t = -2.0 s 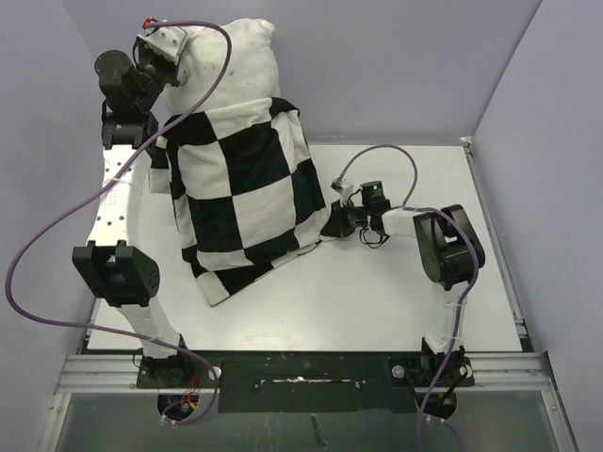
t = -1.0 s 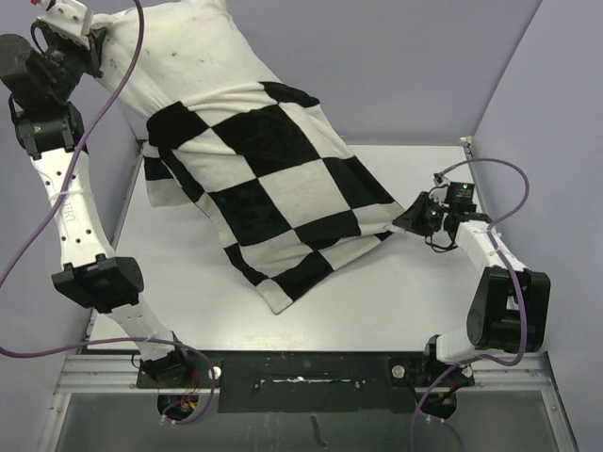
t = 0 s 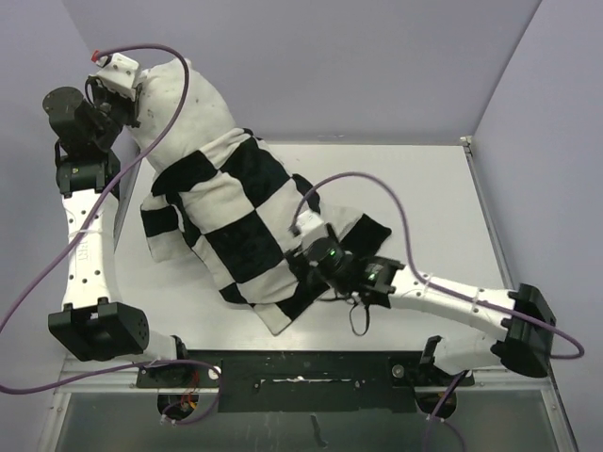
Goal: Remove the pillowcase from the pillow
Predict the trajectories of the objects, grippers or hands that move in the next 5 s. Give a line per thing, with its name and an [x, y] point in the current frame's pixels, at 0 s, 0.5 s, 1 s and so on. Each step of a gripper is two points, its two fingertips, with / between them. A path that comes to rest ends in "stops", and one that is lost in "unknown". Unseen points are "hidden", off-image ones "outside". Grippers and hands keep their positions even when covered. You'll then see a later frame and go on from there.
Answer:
white pillow: [220, 186] [220, 185] [218, 177] [218, 169] [207, 154] [202, 153] [207, 189] [209, 197] stops
black and white checkered pillowcase: [254, 228] [254, 227] [253, 220] [255, 211] [256, 204] [260, 206] [254, 237] [253, 245] stops
robot's left gripper: [136, 82]/[139, 84] [133, 82]/[137, 84] [127, 72]/[131, 74] [121, 62]/[125, 64] [81, 34]/[85, 35] [89, 44]/[93, 46] [133, 86]/[135, 87] [135, 86]/[138, 88] [136, 88]/[139, 90] stops
robot's right gripper: [298, 265]/[321, 249] [256, 314]/[273, 292] [271, 294]/[274, 292] [308, 292]/[310, 292] [340, 279]/[342, 279] [361, 274]/[364, 275] [339, 236]/[365, 238] [332, 225]/[359, 225] [324, 217]/[351, 223] [327, 213]/[355, 223] [348, 219]/[377, 230]

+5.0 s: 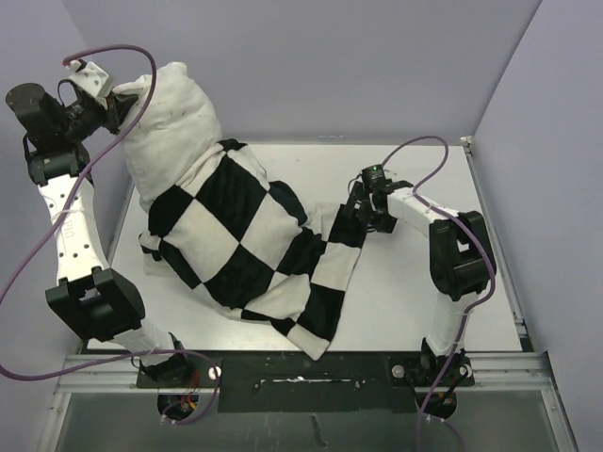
white pillow: [209, 198] [209, 198] [209, 198] [221, 178] [221, 168] [226, 185] [240, 196] [232, 184] [228, 180] [216, 162] [203, 145]
black and white checkered pillowcase: [253, 245] [251, 245] [249, 245] [268, 240] [289, 236] [297, 243] [298, 248] [291, 241] [288, 239] [293, 222] [299, 207]
robot's left gripper: [135, 92]/[137, 94] [137, 92]/[139, 95] [137, 92]/[140, 95] [110, 72]/[114, 74] [75, 63]/[79, 65] [89, 88]/[92, 89] [151, 93]/[154, 95] [138, 75]/[141, 77] [135, 69]/[138, 71] [102, 45]/[106, 47] [88, 34]/[92, 36]
robot's right gripper: [348, 218]/[377, 230] [322, 211]/[350, 221] [313, 208]/[337, 213] [370, 227]/[372, 229] [416, 245]/[417, 247] [422, 243]/[426, 248] [353, 238]/[383, 239] [301, 313]/[324, 295] [288, 306]/[304, 297] [335, 287]/[337, 287] [409, 263]/[410, 264]

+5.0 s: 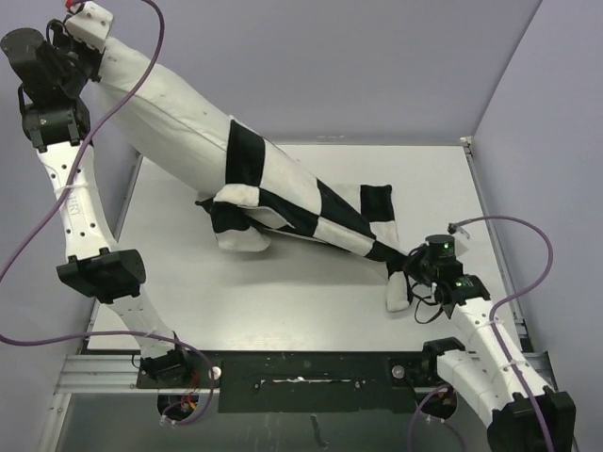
white pillow: [204, 145] [200, 147] [212, 179] [219, 194] [218, 195] [217, 185] [213, 144] [194, 135] [159, 139] [165, 140] [184, 136]
black and white checkered pillowcase: [298, 206] [317, 211] [303, 236] [295, 248] [295, 247] [299, 246] [320, 241] [332, 253] [341, 264] stops
robot's left gripper: [88, 32]/[92, 35] [71, 48]/[74, 50] [134, 88]/[137, 90] [148, 80]/[151, 82] [151, 87]/[154, 89] [151, 88]/[154, 90] [116, 55]/[119, 58] [68, 51]/[72, 53] [44, 33]/[48, 36] [175, 18]/[177, 21] [149, 19]/[152, 22]
robot's right gripper: [405, 262]/[406, 263] [437, 264]/[438, 265] [373, 250]/[396, 258] [368, 200]/[395, 206] [362, 208]/[390, 215] [353, 204]/[359, 205] [425, 231]/[426, 233] [455, 251]/[456, 253] [475, 267]/[477, 269] [401, 170]/[427, 179] [281, 238]/[295, 235]

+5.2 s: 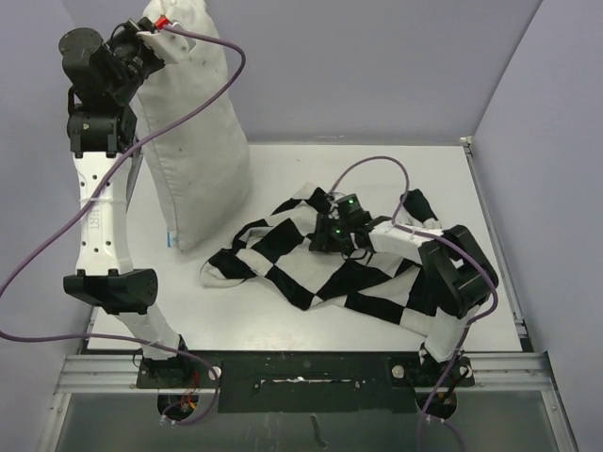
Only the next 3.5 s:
white pillow: [193, 134] [215, 146] [277, 186] [264, 185] [263, 189] stops
robot's left gripper: [150, 21]/[153, 24] [180, 34]/[183, 38] [322, 176]/[323, 179] [324, 180]/[339, 206] [183, 150]/[213, 159] [180, 242]/[207, 239] [191, 244]/[219, 247] [188, 228]/[218, 232]
robot's right gripper: [309, 248]/[319, 248] [407, 230]/[414, 235] [412, 219]/[424, 229] [396, 226]/[412, 236] [420, 218]/[452, 231] [420, 246]/[453, 256] [400, 243]/[432, 243] [400, 228]/[432, 228]

